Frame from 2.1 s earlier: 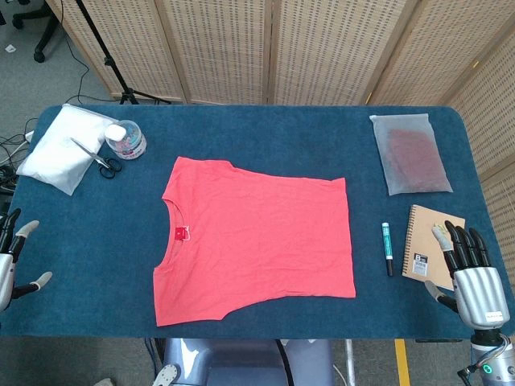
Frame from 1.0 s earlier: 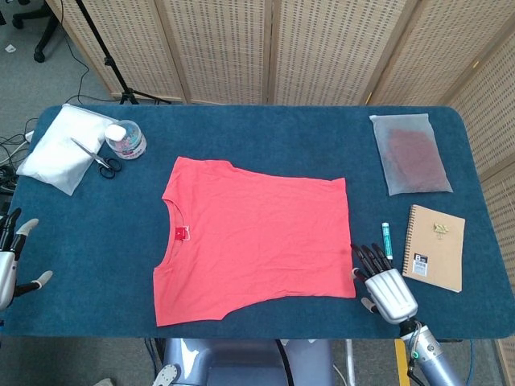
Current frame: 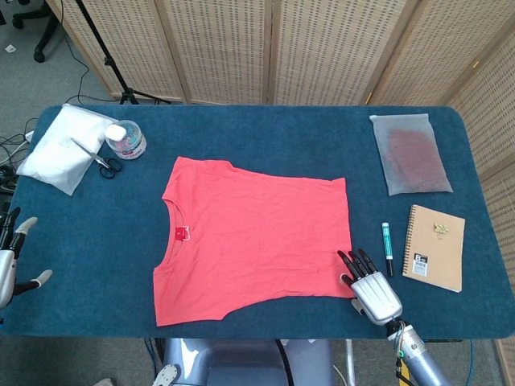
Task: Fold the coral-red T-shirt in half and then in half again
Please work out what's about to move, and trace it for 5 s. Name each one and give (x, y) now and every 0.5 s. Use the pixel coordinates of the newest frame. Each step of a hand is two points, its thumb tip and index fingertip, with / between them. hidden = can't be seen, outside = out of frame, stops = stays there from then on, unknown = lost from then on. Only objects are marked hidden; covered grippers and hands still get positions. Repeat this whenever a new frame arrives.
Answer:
left robot hand: (51, 272)/(36, 219) (50, 271)/(35, 219) (62, 277)/(52, 225) (97, 296)/(99, 253) (143, 326)/(156, 302) (149, 329)/(163, 307) (155, 325)/(169, 305) (162, 323)/(175, 303) (165, 322)/(176, 305) (168, 314)/(175, 305) (169, 308)/(175, 305)
right robot hand: (352, 300)/(342, 281) (350, 296)/(342, 283) (347, 292)/(342, 285) stops

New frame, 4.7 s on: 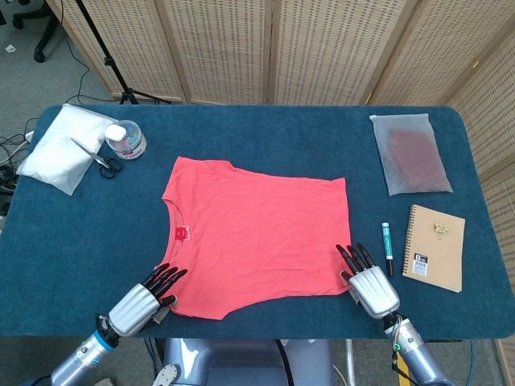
coral-red T-shirt: (250, 238) (250, 238) (248, 240) (245, 244) (241, 265) (238, 280) (238, 279) (238, 263) (239, 253) (241, 247) (241, 244)
left robot hand: (169, 308)/(175, 305) (169, 308)/(175, 305) (164, 310)/(168, 308) (158, 314)/(163, 312) (146, 339)/(151, 335) (138, 353)/(144, 351) (141, 328)/(146, 327) (147, 274)/(152, 271) (156, 234)/(161, 231) (161, 215)/(165, 213) (157, 204)/(163, 201)
right robot hand: (349, 289)/(344, 282) (349, 289)/(344, 282) (343, 295)/(338, 290) (336, 306)/(330, 301) (330, 335)/(323, 331) (327, 353)/(320, 349) (328, 336)/(321, 332) (323, 290)/(316, 285) (320, 253)/(315, 248) (321, 237)/(317, 231) (330, 232)/(327, 226)

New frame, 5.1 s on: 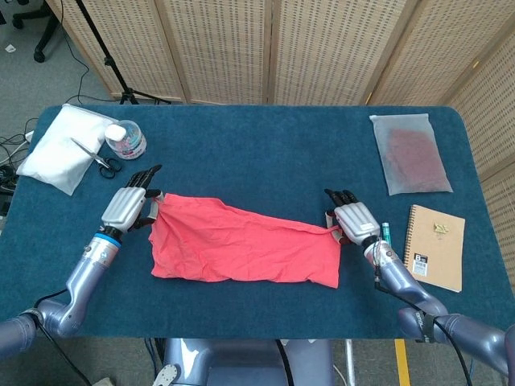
left robot hand: (156, 202)/(162, 199) (159, 199)/(163, 197) (159, 195)/(163, 194) (167, 203)/(171, 180) (162, 203)/(167, 171) (141, 235)/(151, 225) (141, 242)/(150, 232) (145, 243)/(154, 231) (148, 242)/(157, 230) (152, 240)/(160, 230) (155, 236)/(160, 231)
right robot hand: (332, 232)/(329, 226) (347, 248)/(330, 202) (358, 253)/(346, 200) (374, 260)/(366, 205) (378, 265)/(373, 209) (376, 268)/(372, 212) (377, 268)/(373, 211) (377, 267)/(373, 211) stops

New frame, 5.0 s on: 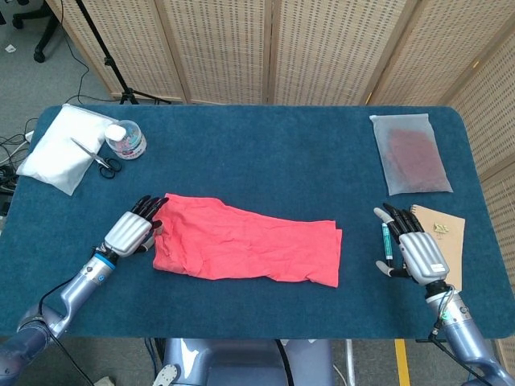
coral-red T-shirt: (241, 242) (240, 242) (220, 241) (176, 238) (148, 236) (165, 238) (191, 242) (201, 240) (204, 240) (208, 241) (208, 241)
left robot hand: (155, 236)/(160, 232) (153, 234)/(157, 231) (125, 228)/(129, 225) (78, 224)/(82, 220) (52, 219)/(56, 213) (102, 209)/(107, 205) (177, 213)/(182, 210) (224, 228)/(230, 224) (244, 237)/(252, 232) (252, 249)/(259, 244) (245, 251)/(261, 220)

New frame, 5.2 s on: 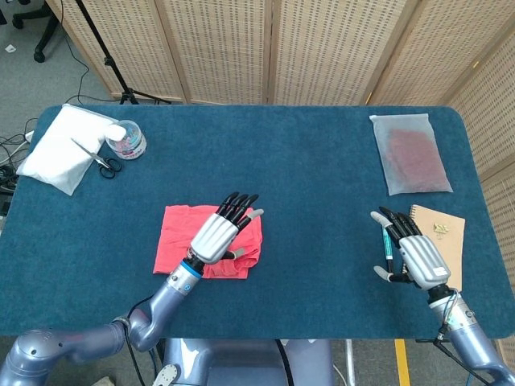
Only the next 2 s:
left robot hand: (243, 251)/(262, 211) (221, 260)/(241, 218) (242, 272)/(266, 234) (240, 265)/(261, 226) (188, 241)/(200, 195)

